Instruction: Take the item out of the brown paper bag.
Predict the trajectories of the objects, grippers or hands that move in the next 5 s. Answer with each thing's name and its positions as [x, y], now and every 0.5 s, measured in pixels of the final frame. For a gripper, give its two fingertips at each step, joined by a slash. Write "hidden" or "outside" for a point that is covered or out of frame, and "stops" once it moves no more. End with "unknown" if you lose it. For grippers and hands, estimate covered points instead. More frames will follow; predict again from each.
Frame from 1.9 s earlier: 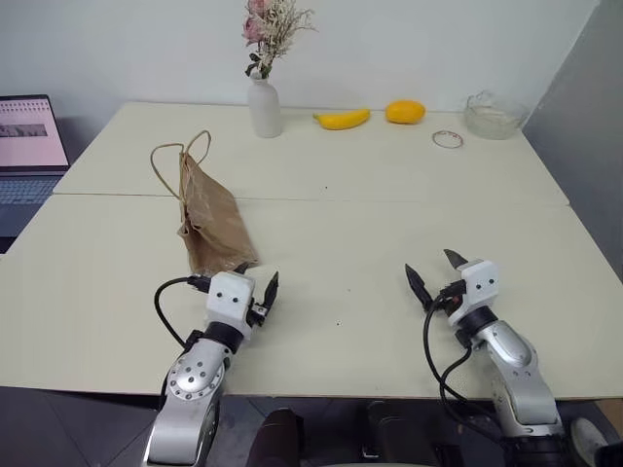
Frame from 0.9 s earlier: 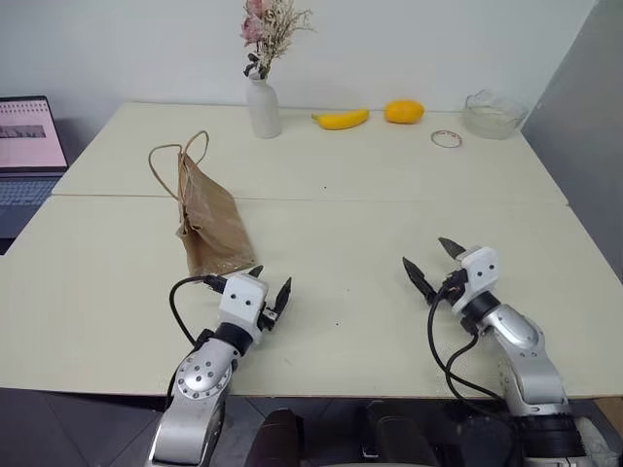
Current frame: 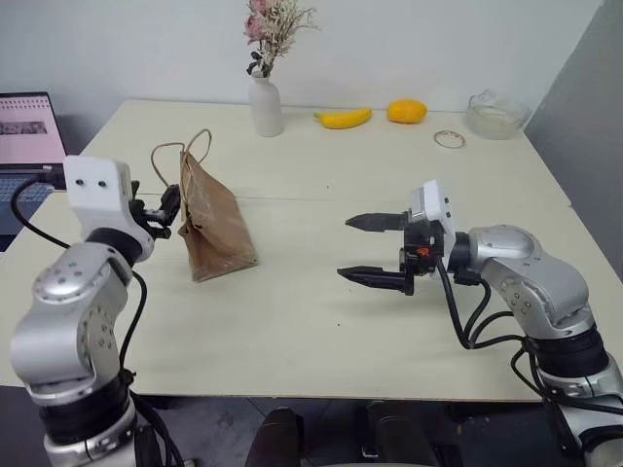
brown paper bag: [214, 218] [214, 218] [214, 218] [214, 218] [214, 218] [214, 218] [214, 205] [264, 177] [296, 181] [299, 189] [283, 190]
left gripper: [137, 181]/[177, 185] [154, 169]/[193, 175] [162, 180]/[200, 186] [169, 179]/[203, 188] [175, 166]/[195, 172] [180, 153]/[187, 157] [210, 122]/[213, 126] [278, 88]/[281, 92] [315, 95]/[318, 99] [314, 112]/[316, 115] [296, 121]/[299, 124]
right gripper: [337, 270]/[345, 223] [331, 280]/[335, 227] [335, 294]/[332, 236] [339, 306]/[329, 245] [329, 276]/[327, 218] [319, 246]/[325, 191] [337, 249]/[345, 195] [362, 249]/[380, 201] [374, 257]/[397, 212] [377, 257]/[402, 214] [365, 259]/[392, 218]

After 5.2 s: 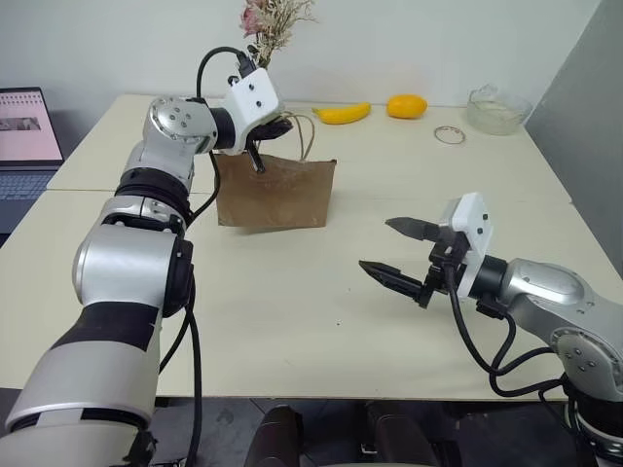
brown paper bag: [275, 189] [277, 192] [293, 188] [312, 184] [323, 192] [316, 196] [309, 201] [308, 201] [308, 201] [306, 199] [304, 197]
left gripper: [290, 123]/[293, 125] [284, 123]/[286, 126] [309, 115]/[311, 119] [339, 108]/[340, 112] [351, 118]/[354, 121] [336, 130]/[339, 132] [320, 142]/[323, 144] [293, 128]/[309, 158] [262, 167]/[286, 203] [253, 203]/[278, 233] [255, 212]/[281, 238]
right gripper: [358, 262]/[385, 222] [354, 257]/[381, 218] [361, 260]/[387, 221] [370, 264]/[397, 225] [375, 260]/[405, 226] [369, 255]/[400, 223] [363, 251]/[394, 220] [358, 251]/[389, 219] [354, 250]/[383, 218] [350, 253]/[377, 218] [348, 257]/[373, 221]

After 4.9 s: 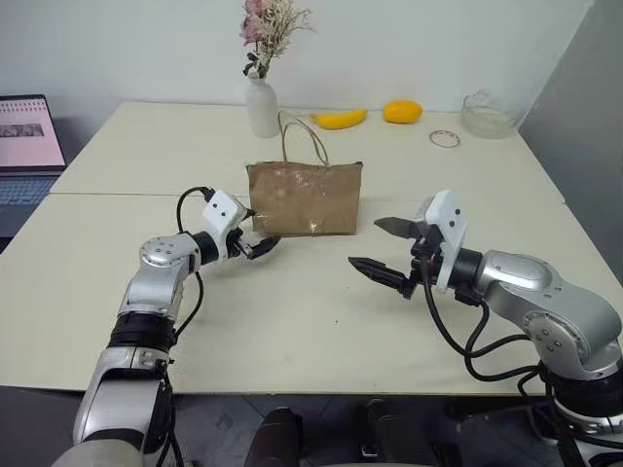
brown paper bag: [305, 197] [301, 198] [299, 199] [297, 200] [296, 200] [294, 208] [295, 220] [296, 230] [299, 261] [304, 261] [304, 259]
left gripper: [256, 211]/[281, 236] [253, 218]/[281, 246] [235, 248]/[261, 264] [235, 261]/[248, 268] [240, 268]/[247, 272] [244, 289]/[247, 292] [249, 310]/[251, 313] [259, 323]/[262, 327] [261, 328]/[264, 332] [230, 282]/[239, 319] [262, 272]/[269, 297]
right gripper: [348, 258]/[373, 222] [348, 255]/[374, 219] [335, 217]/[362, 183] [323, 188]/[344, 156] [319, 186]/[331, 159] [318, 200]/[323, 186] [326, 228]/[326, 223] [334, 252]/[334, 248] [332, 265]/[332, 261] [349, 323]/[348, 280] [349, 337]/[349, 293]

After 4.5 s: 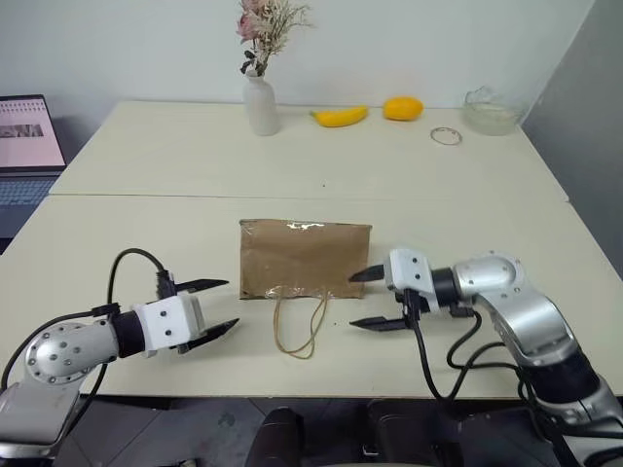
brown paper bag: [304, 261] [304, 259] [304, 257] [304, 256] [304, 246] [305, 236] [304, 230] [303, 230] [301, 230] [299, 234] [295, 236]
left gripper: [230, 282]/[239, 319] [262, 272]/[269, 297] [295, 261]/[299, 274] [321, 250]/[323, 253] [322, 224]/[324, 227] [323, 198]/[325, 201] [325, 169]/[327, 172] [326, 150]/[328, 153] [328, 130]/[330, 134] [327, 120]/[329, 123] [330, 113]/[333, 117]
right gripper: [349, 323]/[348, 280] [349, 337]/[349, 293] [349, 350]/[350, 307] [339, 363]/[339, 317] [322, 347]/[322, 319] [305, 332]/[306, 321] [302, 325]/[303, 316] [309, 321]/[311, 299] [316, 317]/[320, 283] [312, 298]/[316, 260] [284, 259]/[290, 226]

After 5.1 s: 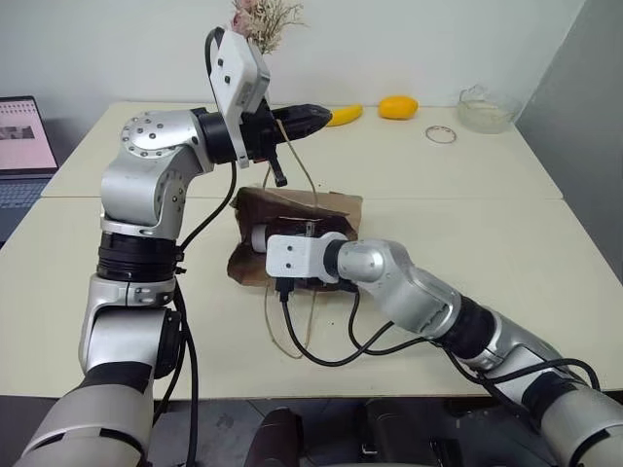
left gripper: [330, 113]/[333, 117] [329, 112]/[332, 116] [328, 112]/[331, 116] [322, 116]/[325, 120] [318, 117]/[320, 121] [316, 117]/[318, 121] [317, 117]/[319, 121] [317, 117]/[319, 121] [315, 118]/[316, 122] [311, 120]/[313, 124] [308, 119]/[310, 123]
right gripper: [281, 258]/[287, 225] [279, 256]/[284, 225] [279, 254]/[282, 225] [285, 248]/[288, 224] [288, 249]/[289, 222] [274, 255]/[274, 223] [271, 253]/[270, 223] [274, 253]/[272, 225] [275, 257]/[273, 227] [278, 261]/[276, 230] [285, 260]/[283, 228]

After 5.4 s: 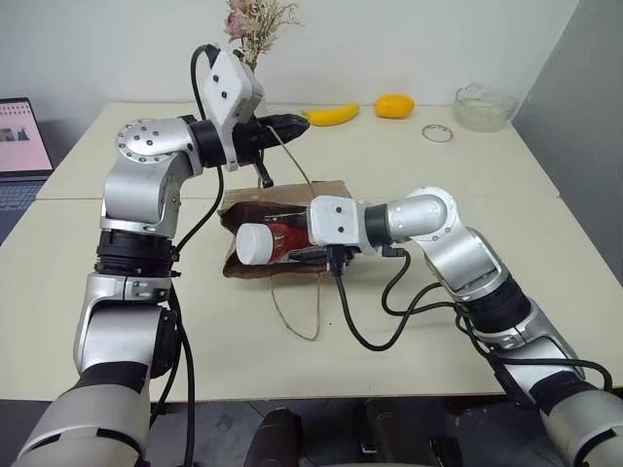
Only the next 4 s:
brown paper bag: [287, 230] [292, 230] [287, 224] [289, 220] [288, 220] [287, 219] [286, 217] [282, 209] [281, 201]
red ketchup bottle with white cap: [286, 240] [295, 230] [290, 222] [351, 145] [394, 154] [408, 189] [417, 214] stops
left gripper: [308, 121]/[310, 125] [307, 120]/[309, 124] [303, 121]/[305, 125] [301, 123]/[303, 126] [302, 122]/[304, 126] [301, 122]/[303, 126] [290, 118]/[296, 126] [249, 112]/[270, 140] [205, 109]/[240, 146]
right gripper: [288, 256]/[286, 224] [301, 247]/[299, 214] [294, 239]/[299, 206] [351, 160]/[371, 126] [395, 170]/[409, 136] [410, 207]/[418, 174] [405, 234]/[416, 190] [376, 221]/[396, 179] [359, 216]/[386, 178]

